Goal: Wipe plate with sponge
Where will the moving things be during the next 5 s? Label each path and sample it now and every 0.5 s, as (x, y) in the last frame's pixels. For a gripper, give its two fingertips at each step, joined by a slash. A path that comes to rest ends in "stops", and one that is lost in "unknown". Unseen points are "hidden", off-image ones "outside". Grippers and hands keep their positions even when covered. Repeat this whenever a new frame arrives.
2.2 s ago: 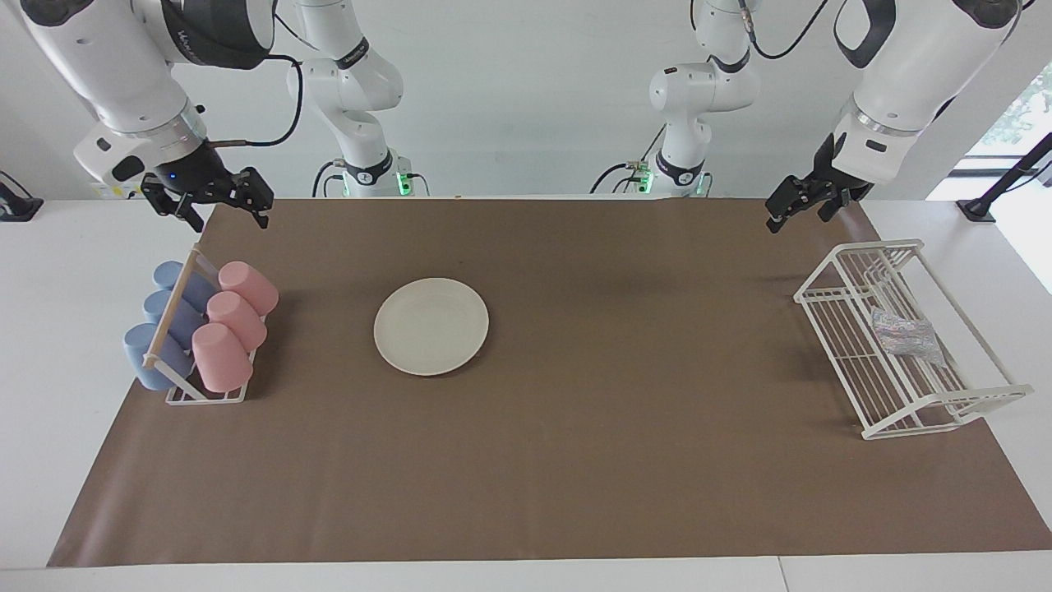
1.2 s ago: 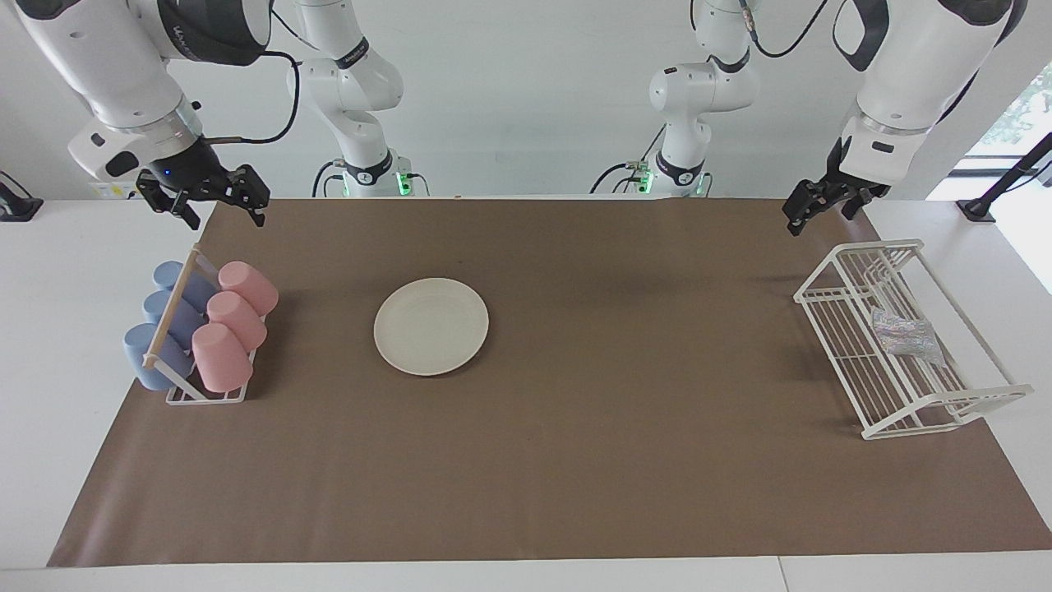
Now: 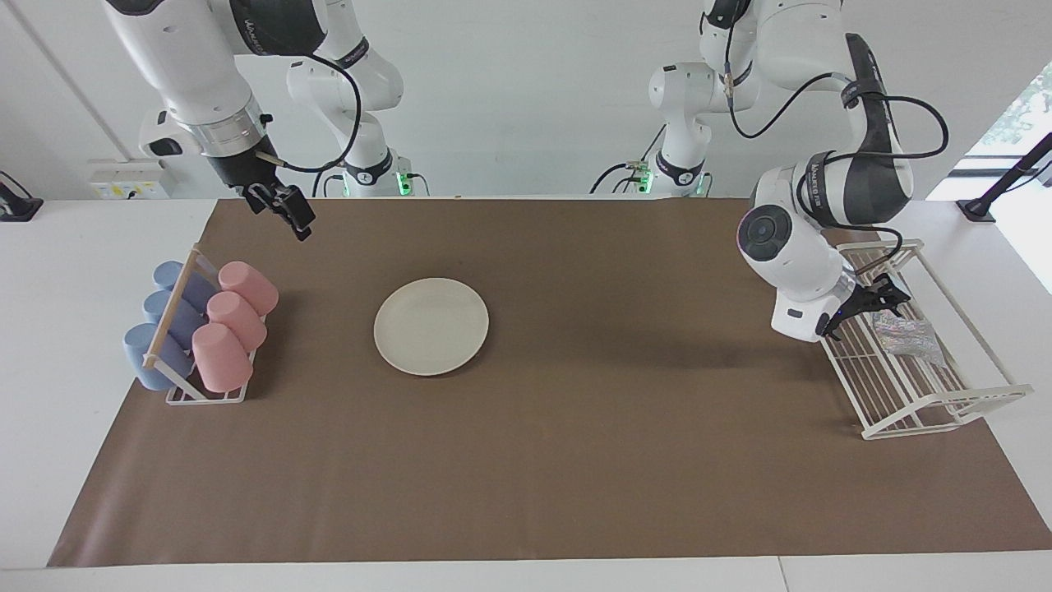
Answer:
silver mesh sponge: (904, 334) (904, 334) (904, 334) (905, 334) (908, 335) (915, 335) (899, 326) (805, 292) (725, 266) (642, 242) (591, 234)
robot's left gripper: (841, 335)/(896, 312) (849, 341)/(903, 317) (867, 347)/(920, 322) (879, 349)/(931, 324) (894, 347)/(918, 335) (902, 344)/(906, 342) (885, 322)/(888, 321) (792, 296)/(796, 295) (748, 267)/(750, 267) (663, 242)/(663, 243) (601, 234)/(601, 235)
robot's right gripper: (261, 212)/(304, 236) (334, 198)/(361, 233) (359, 198)/(370, 237) (392, 196)/(403, 234) (396, 198)/(403, 237) (404, 196)/(411, 235) (406, 198)/(413, 237) (407, 198)/(413, 237) (419, 195)/(424, 234) (433, 200)/(442, 239) (477, 214)/(496, 254)

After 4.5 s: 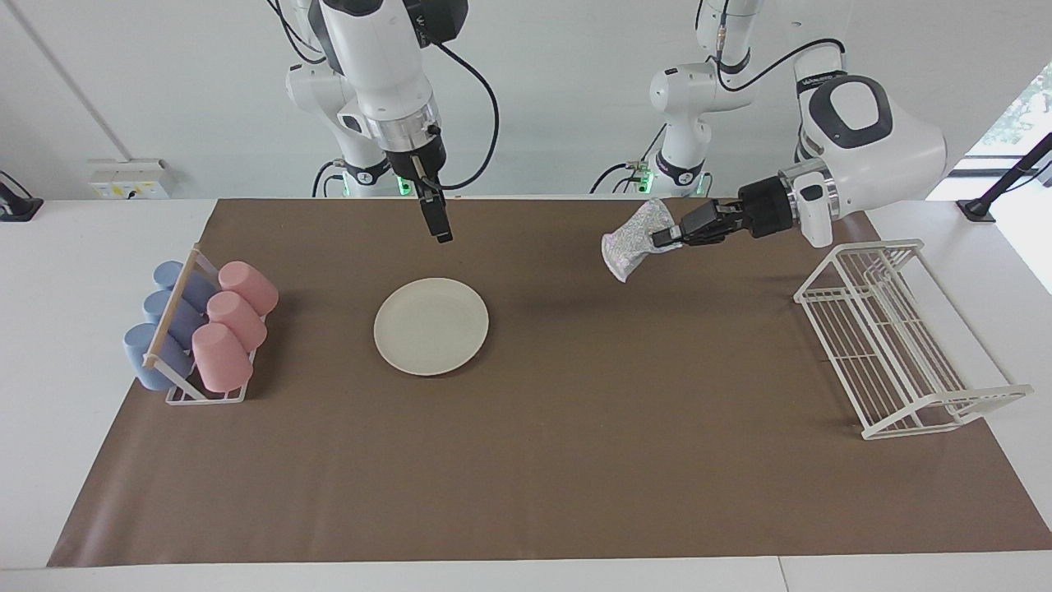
silver mesh sponge: (636, 240) (588, 234) (551, 237) (544, 240) (544, 240) (545, 239) (546, 237) (547, 235) (529, 253) (490, 278) (459, 294)
robot's left gripper: (658, 240)/(658, 241) (599, 233)/(599, 235) (572, 235)/(572, 237) (565, 238)/(566, 239) (567, 237)/(567, 238) (567, 237)/(567, 238) (567, 236)/(567, 238) (565, 236)/(565, 237) (572, 221)/(572, 242) (584, 227)/(584, 251) (597, 233)/(607, 255)
robot's right gripper: (436, 200)/(446, 240) (480, 215)/(500, 254) (515, 213)/(539, 252) (526, 214)/(551, 252) (532, 224)/(556, 262) (528, 221)/(550, 259) (535, 236)/(544, 250) (539, 244)/(541, 248) (523, 258)/(525, 262) (479, 297)/(481, 300) (434, 299)/(435, 302)

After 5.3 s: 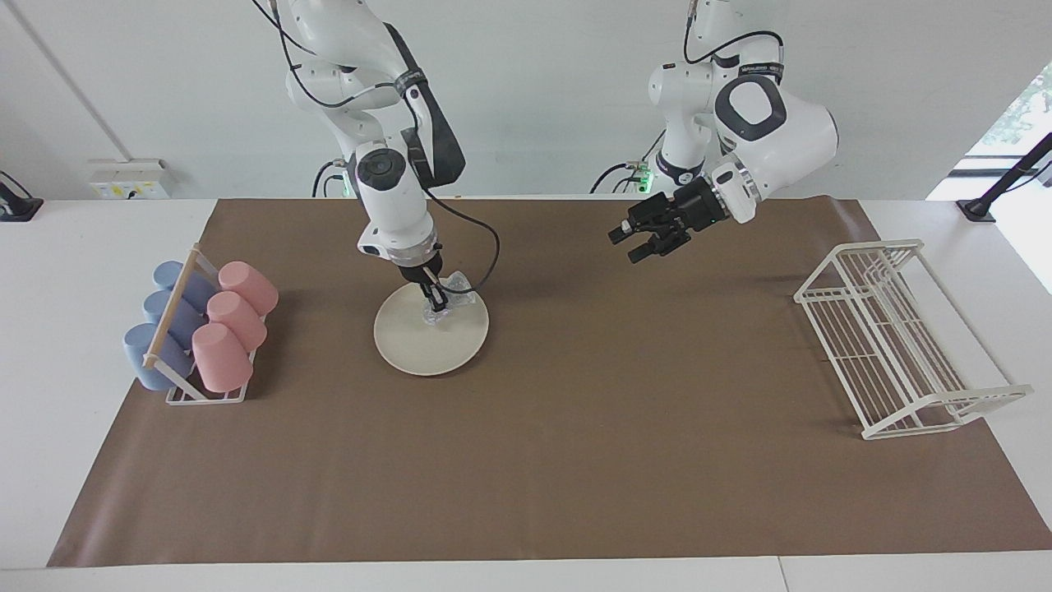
silver mesh sponge: (449, 299) (447, 310) (413, 322) (434, 316) (448, 312) (425, 323) (425, 324) (461, 313) (422, 329) (419, 330) (460, 316)
robot's left gripper: (613, 239)/(630, 258) (667, 239)/(699, 252) (722, 208)/(769, 215) (741, 198)/(792, 202) (745, 189)/(796, 194) (751, 164)/(805, 169) stops
robot's right gripper: (438, 307)/(439, 310) (437, 318)/(439, 321) (402, 329)/(404, 332) (427, 323)/(428, 326) (447, 316)/(449, 319) (405, 332)/(407, 335) (418, 331)/(420, 334) (453, 321)/(455, 323) (413, 336)/(415, 339) (408, 338)/(410, 340) (452, 323)/(454, 326)

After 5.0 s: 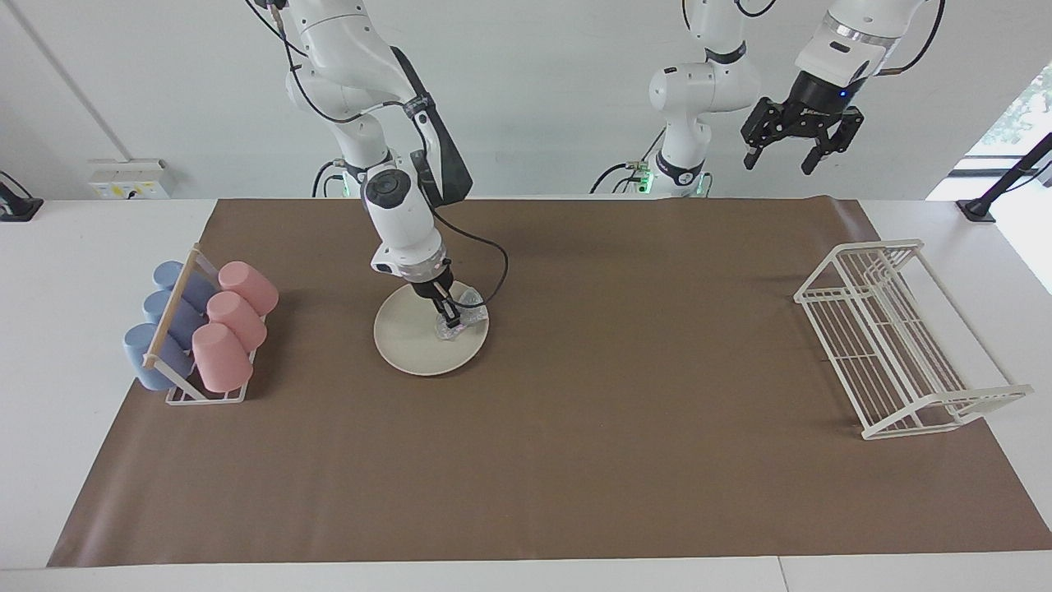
silver mesh sponge: (460, 316) (475, 281) (508, 240) (531, 229) (529, 230) (529, 232) (528, 233) (528, 235) (532, 239) (570, 247) (638, 256)
robot's left gripper: (751, 164)/(805, 169) (750, 164)/(804, 168) (732, 159)/(769, 175) (662, 175)/(682, 203) (575, 187)/(591, 222) (542, 205)/(560, 238) (536, 214)/(546, 233) (536, 221)/(537, 223) (538, 222)/(539, 224) (569, 236)/(571, 237) (642, 239)/(644, 240)
robot's right gripper: (452, 323)/(454, 326) (460, 301)/(461, 304) (496, 249)/(498, 252) (519, 237)/(520, 240) (517, 239)/(519, 243) (517, 240)/(518, 243) (516, 241)/(517, 244) (515, 242)/(517, 245) (511, 233)/(521, 255) (443, 241)/(473, 268) (351, 251)/(402, 260)

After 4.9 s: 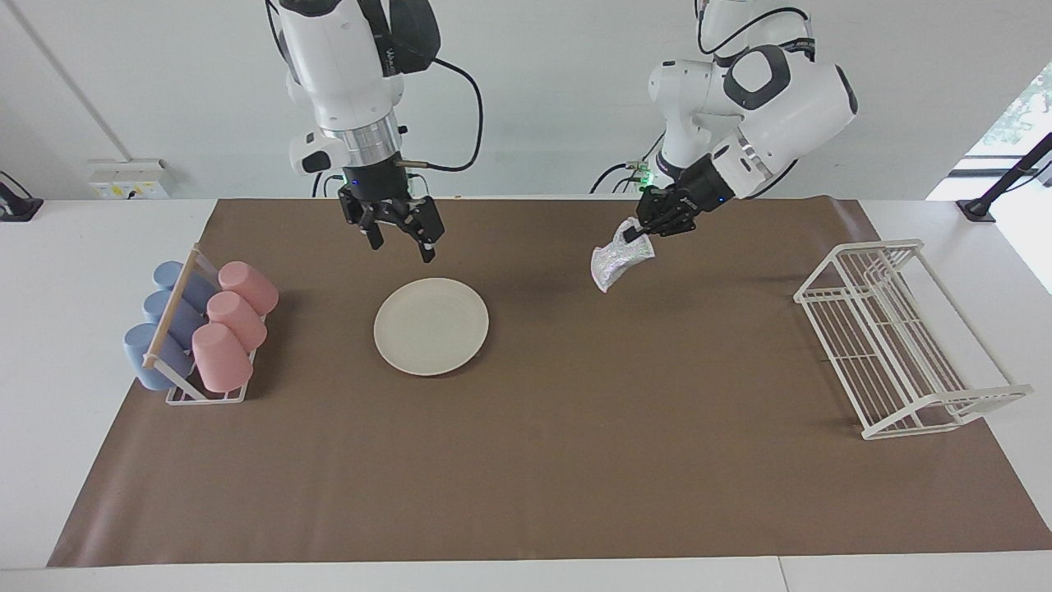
silver mesh sponge: (621, 255) (685, 260) (776, 270) (861, 285) (894, 307) (894, 319) (897, 328) stops
robot's left gripper: (627, 238)/(629, 239) (687, 242)/(689, 243) (774, 250)/(777, 250) (853, 270)/(857, 268) (882, 302)/(886, 301) (880, 311)/(884, 310) (879, 321)/(882, 320) (866, 329)/(879, 323) (848, 335)/(891, 316) (843, 311)/(902, 292) (823, 275)/(876, 258)
robot's right gripper: (380, 248)/(428, 260) (284, 261)/(342, 261) (271, 238)/(326, 240) (226, 225)/(280, 228) (224, 222)/(280, 224) (230, 221)/(285, 223) (221, 209)/(276, 211) (208, 213)/(267, 211) stops

